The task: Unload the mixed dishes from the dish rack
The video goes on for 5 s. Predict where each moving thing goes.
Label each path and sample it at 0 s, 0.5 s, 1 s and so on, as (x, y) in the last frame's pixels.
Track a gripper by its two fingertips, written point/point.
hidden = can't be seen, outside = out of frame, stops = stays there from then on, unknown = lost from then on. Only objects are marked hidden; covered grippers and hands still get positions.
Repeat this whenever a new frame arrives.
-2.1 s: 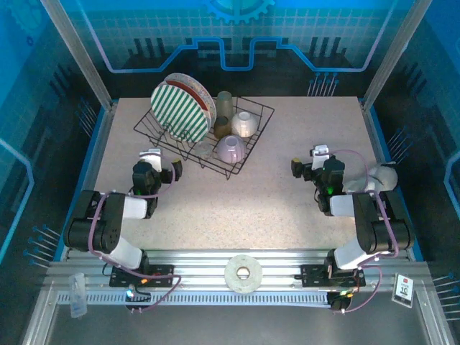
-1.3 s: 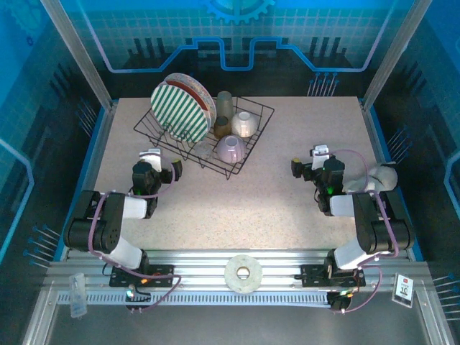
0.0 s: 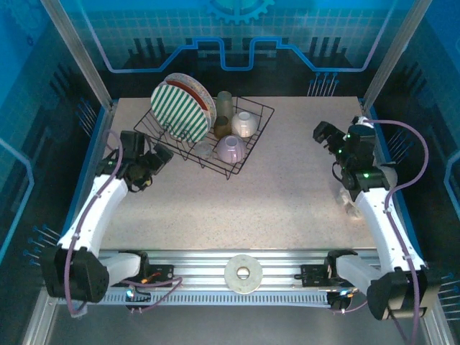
black wire dish rack: (204, 129) (204, 129) (204, 129) (204, 129) (205, 131) (207, 133) (220, 139) (251, 146) (261, 148) (264, 149) (268, 149)
green and white striped plate: (180, 114) (180, 114) (180, 114) (180, 114) (181, 114) (183, 115) (198, 119) (227, 122) (237, 122) (241, 121) (245, 121)
red, pink, blue and white plate: (184, 109) (184, 109) (184, 109) (184, 109) (185, 110) (188, 111) (203, 115) (233, 119) (243, 119) (247, 119) (251, 119)
multicolored squiggle-patterned plate: (189, 103) (189, 103) (189, 103) (189, 103) (191, 104) (194, 105) (211, 109) (242, 115) (253, 116) (258, 115) (263, 115)
pale green tumbler: (224, 106) (224, 106) (224, 106) (224, 106) (226, 107) (228, 110) (244, 118) (275, 131) (285, 135) (289, 137) (293, 138)
amber glass: (222, 127) (222, 127) (222, 127) (222, 127) (223, 129) (225, 132) (238, 139) (263, 151) (271, 153) (274, 154) (277, 154)
white bowl: (244, 124) (244, 124) (244, 124) (244, 124) (246, 126) (248, 129) (261, 139) (287, 157) (295, 162) (298, 163) (301, 164)
lavender mug: (231, 149) (231, 149) (231, 149) (231, 149) (231, 151) (232, 154) (243, 163) (262, 176) (268, 179) (270, 179) (272, 180)
clear glass: (203, 150) (203, 150) (203, 150) (203, 150) (204, 152) (205, 154) (215, 160) (233, 167) (240, 168) (243, 167) (246, 166)
robot's left gripper: (150, 177)/(167, 157) (177, 164)/(188, 150) (184, 161)/(191, 150) (186, 159)/(189, 155) (188, 156)/(188, 156) (188, 158)/(188, 158) (198, 162)/(198, 162) (217, 165)/(217, 165) (226, 164)/(226, 164) (222, 164)/(236, 159) (196, 157)/(221, 148)
robot's right gripper: (323, 127)/(345, 141) (311, 146)/(336, 157) (293, 155)/(318, 159) (286, 153)/(311, 155) (284, 154)/(309, 155) (279, 149)/(304, 147) (268, 144)/(293, 140) (255, 127)/(279, 123) (268, 113)/(286, 114) (273, 108)/(288, 111) (273, 103)/(284, 105)

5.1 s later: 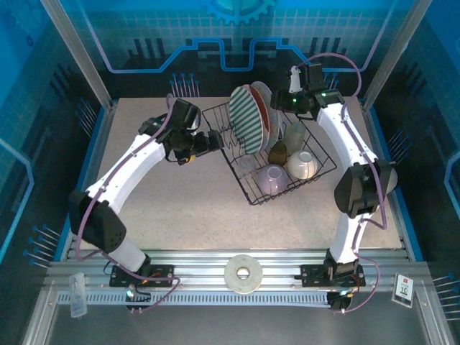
multicolored squiggle-patterned plate: (264, 115) (264, 115) (264, 115) (266, 114) (274, 108) (290, 94) (310, 90) (301, 99) (269, 106) (265, 101) (234, 90)
robot's left gripper: (195, 157)/(219, 147) (194, 161)/(217, 149) (191, 153)/(212, 141) (181, 152)/(201, 139) (173, 157)/(196, 143) (177, 156)/(200, 143) (202, 146)/(220, 135) (224, 127)/(232, 118) (233, 119)/(235, 113) (231, 109)/(231, 109) (210, 103)/(210, 103)
robot's right gripper: (273, 102)/(282, 104) (272, 102)/(278, 103) (270, 105)/(274, 105) (274, 105)/(275, 105) (289, 96)/(290, 96) (301, 90)/(302, 90) (337, 91)/(337, 92) (331, 105)/(332, 105) (304, 110)/(304, 110) (301, 106)/(302, 107) (283, 94)/(298, 103)

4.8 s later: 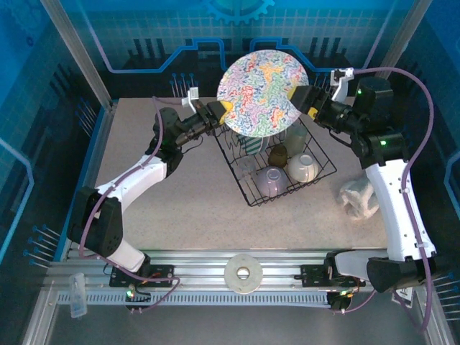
multicolored squiggle-patterned plate: (263, 93) (190, 84) (163, 111) (163, 122) (168, 128) (169, 131) stops
robot's left gripper: (230, 105)/(230, 104) (170, 105)/(170, 105) (140, 131)/(140, 131) (151, 147)/(151, 146) (152, 142)/(152, 141) (153, 144)/(153, 143) (152, 148)/(152, 136) (143, 155)/(144, 133) (140, 158)/(148, 136) (173, 143)/(192, 130) (166, 155)/(182, 144)
robot's right gripper: (290, 94)/(302, 104) (277, 101)/(294, 107) (274, 112)/(293, 116) (273, 120)/(294, 122) (276, 126)/(297, 128) (279, 131)/(301, 134) (279, 135)/(302, 137) (278, 136)/(300, 139) (272, 129)/(294, 133) (267, 114)/(288, 115) (266, 110)/(282, 108)

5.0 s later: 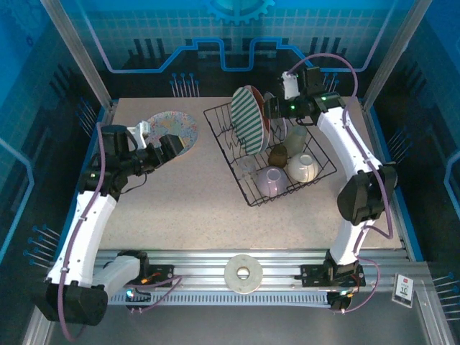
red, pink, blue and white plate: (254, 119) (254, 119) (254, 119) (254, 118) (257, 116) (261, 104) (271, 87) (283, 64) (288, 79) (287, 97) (278, 96)
robot's left gripper: (166, 155)/(183, 144) (170, 150)/(185, 139) (170, 146)/(185, 136) (170, 146)/(184, 135) (170, 145)/(184, 134) (174, 141)/(186, 130) (186, 136)/(192, 126) (199, 130)/(202, 118) (225, 118)/(228, 107) (244, 116)/(247, 105) (249, 110)/(249, 107)
robot's right gripper: (266, 110)/(282, 108) (264, 112)/(275, 111) (262, 114)/(268, 113) (264, 115)/(265, 115) (268, 113)/(268, 113) (276, 99)/(277, 99) (290, 87)/(291, 87) (310, 66)/(310, 66) (316, 93)/(317, 93) (320, 109)/(320, 110) (318, 112)/(318, 112)

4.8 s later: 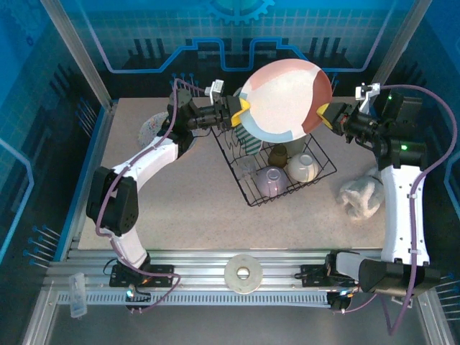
red, pink, blue and white plate: (285, 101) (268, 89) (251, 78) (209, 74) (156, 91) (157, 117) (165, 132) (168, 135) stops
robot's left gripper: (248, 112)/(249, 106) (249, 109)/(249, 109) (240, 100)/(240, 99) (183, 85)/(183, 85) (134, 111)/(133, 111) (143, 135)/(143, 135) (149, 146)/(149, 146) (151, 145)/(151, 145) (152, 149)/(152, 145) (151, 152)/(153, 133) (149, 151)/(156, 131)
robot's right gripper: (319, 111)/(319, 111) (318, 114)/(318, 115) (313, 97)/(319, 113) (312, 99)/(318, 114) (297, 106)/(305, 119) (296, 115)/(305, 128) (286, 128)/(296, 140) (276, 143)/(291, 154) (275, 145)/(291, 156) stops

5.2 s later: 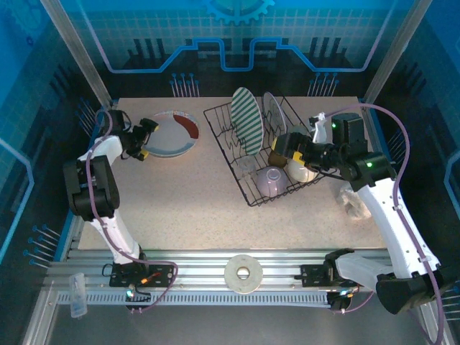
robot's left gripper: (148, 150)/(157, 129) (149, 157)/(159, 136) (149, 153)/(159, 133) (149, 163)/(160, 143) (161, 167)/(172, 146) (163, 161)/(172, 140) (161, 159)/(170, 138) (159, 142)/(171, 122) (157, 150)/(165, 130) (188, 163)/(197, 147) (198, 164)/(205, 146)
robot's right gripper: (274, 146)/(291, 156) (273, 145)/(291, 155) (272, 145)/(289, 155) (271, 145)/(289, 154) (269, 145)/(286, 154) (270, 144)/(288, 153) (269, 141)/(287, 149) (261, 127)/(283, 132) (255, 119)/(277, 118) (252, 121)/(268, 119) (246, 121)/(259, 119)

